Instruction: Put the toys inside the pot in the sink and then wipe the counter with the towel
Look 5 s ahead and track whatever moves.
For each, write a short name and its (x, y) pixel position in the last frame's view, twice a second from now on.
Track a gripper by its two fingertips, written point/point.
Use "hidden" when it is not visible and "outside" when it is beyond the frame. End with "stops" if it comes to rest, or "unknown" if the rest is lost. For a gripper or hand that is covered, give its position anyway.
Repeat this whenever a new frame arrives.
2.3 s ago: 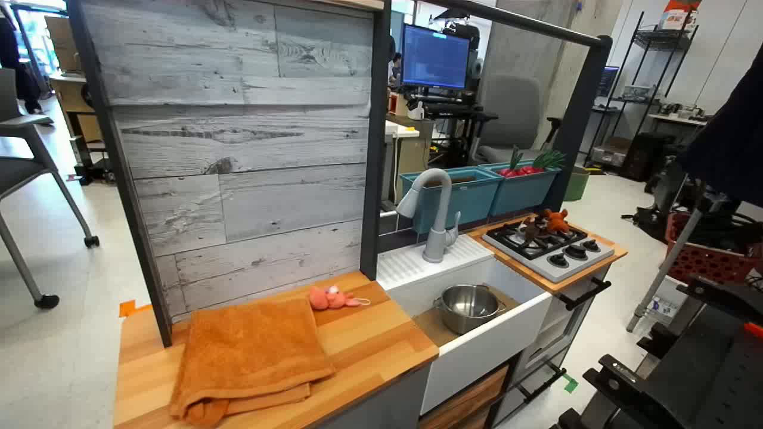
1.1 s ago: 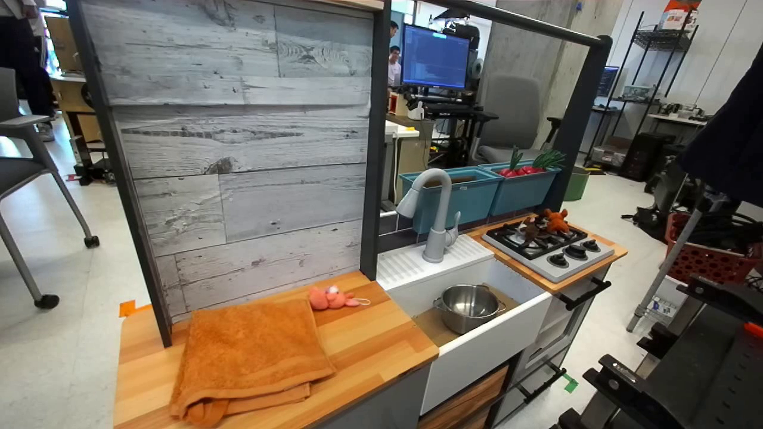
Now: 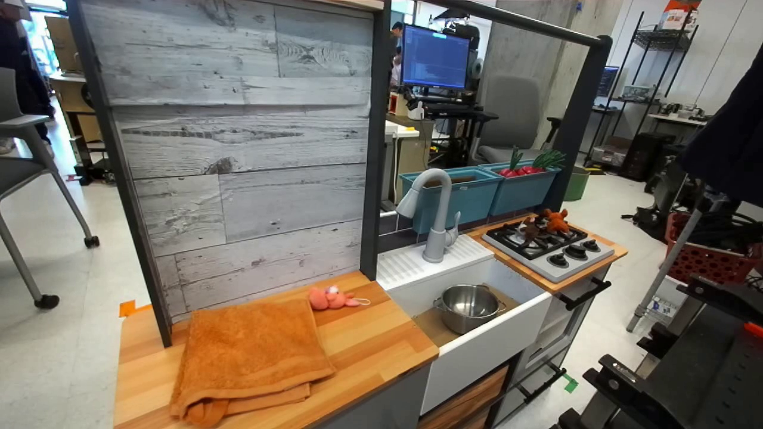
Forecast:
gripper: outside (695, 31)/(624, 1) (666, 34)/(639, 3) (610, 97)/(599, 79) (591, 108)/(576, 98) (476, 191)/(437, 204) (409, 239)/(365, 251) (411, 243)/(367, 256) (384, 265)/(337, 276) (376, 280)/(331, 293) (366, 282)/(321, 295)

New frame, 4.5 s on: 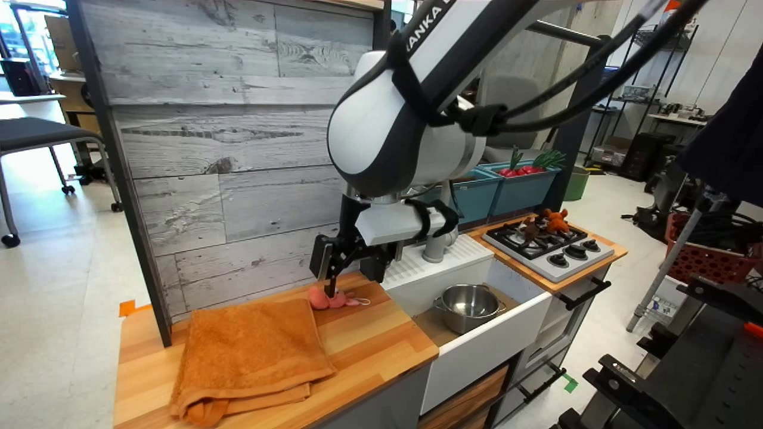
pink plush toy: (330, 299) (330, 299) (329, 295) (327, 291) (352, 293) (418, 278) (467, 281) (465, 293) (462, 306) stops
gripper: (377, 280)/(332, 293) (367, 282)/(322, 295) (354, 299)/(323, 308) (339, 300)/(333, 302) (364, 304)/(361, 305) (437, 284)/(434, 285) (477, 286)/(474, 286) (482, 288)/(469, 290) (492, 287)/(464, 290) (551, 242)/(510, 256) (607, 203)/(577, 226)

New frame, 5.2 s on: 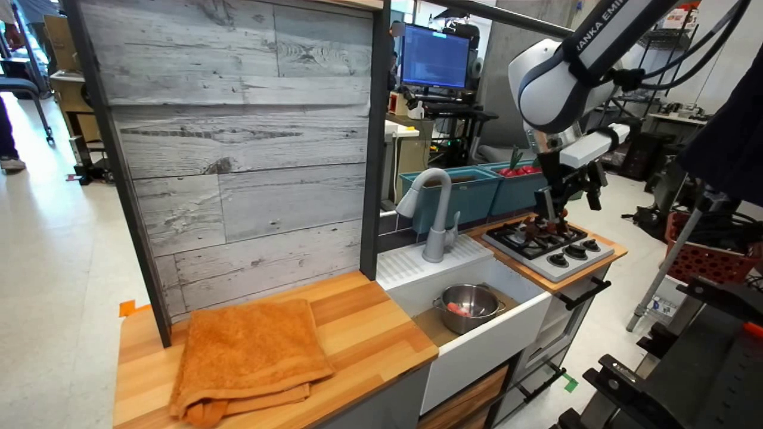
brown and white plush toy: (532, 231) (532, 231) (532, 231) (532, 231) (532, 231) (532, 231) (524, 230) (515, 229) (502, 228) (479, 242) (473, 260)
gripper: (597, 210)/(565, 230) (543, 219)/(510, 228) (533, 212)/(500, 217) (534, 215)/(500, 219) (543, 218)/(508, 222) (558, 224)/(522, 227) (544, 232)/(527, 233) (526, 233)/(523, 234) (504, 231)/(502, 232) (478, 247)/(476, 249) (481, 276)/(480, 278)

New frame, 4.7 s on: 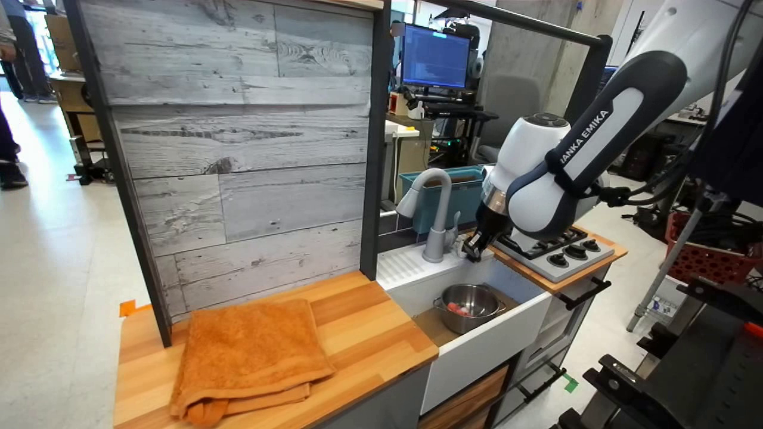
brown and white plush toy: (467, 249) (477, 270) (488, 291) (479, 288) (473, 294) (473, 303) stops
gripper: (474, 258)/(472, 259) (493, 294)/(491, 296) (495, 295)/(494, 297) (486, 289)/(484, 295) (486, 288)/(483, 294) (488, 279)/(480, 298) (530, 226)/(517, 248) (578, 186)/(559, 202) (559, 181)/(534, 190) (555, 189)/(529, 191) (555, 207)/(527, 207)

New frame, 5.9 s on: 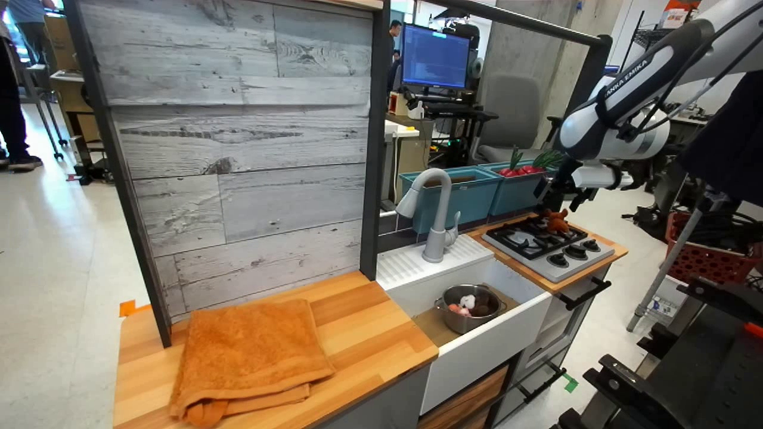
orange plush toy: (556, 222) (556, 222) (550, 221) (542, 221) (522, 215) (504, 227) (502, 261) (490, 275) (478, 281) (461, 292) (460, 293)
gripper: (572, 210)/(542, 210) (577, 222)/(545, 223) (563, 223)/(543, 223) (551, 221)/(546, 221) (520, 215)/(517, 215) (498, 218)/(495, 218) (504, 268)/(502, 269) (482, 274)/(480, 276) (476, 283)/(474, 285) (478, 267)/(471, 274) (495, 252)/(482, 261)

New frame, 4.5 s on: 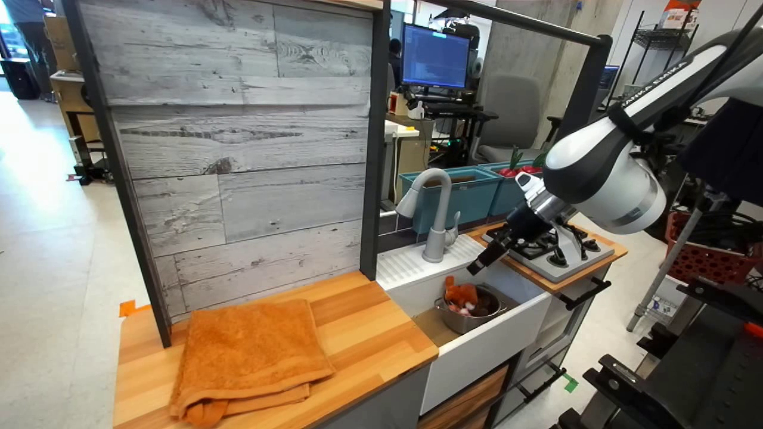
gripper: (478, 266)/(471, 272) (496, 252)/(483, 262) (538, 225)/(518, 235) (577, 167)/(546, 176) (571, 181)/(539, 187) (486, 216)/(445, 215) (412, 275)/(362, 282) (416, 270)/(367, 276) (357, 272)/(297, 279) (312, 331)/(245, 347) (327, 336)/(263, 351)

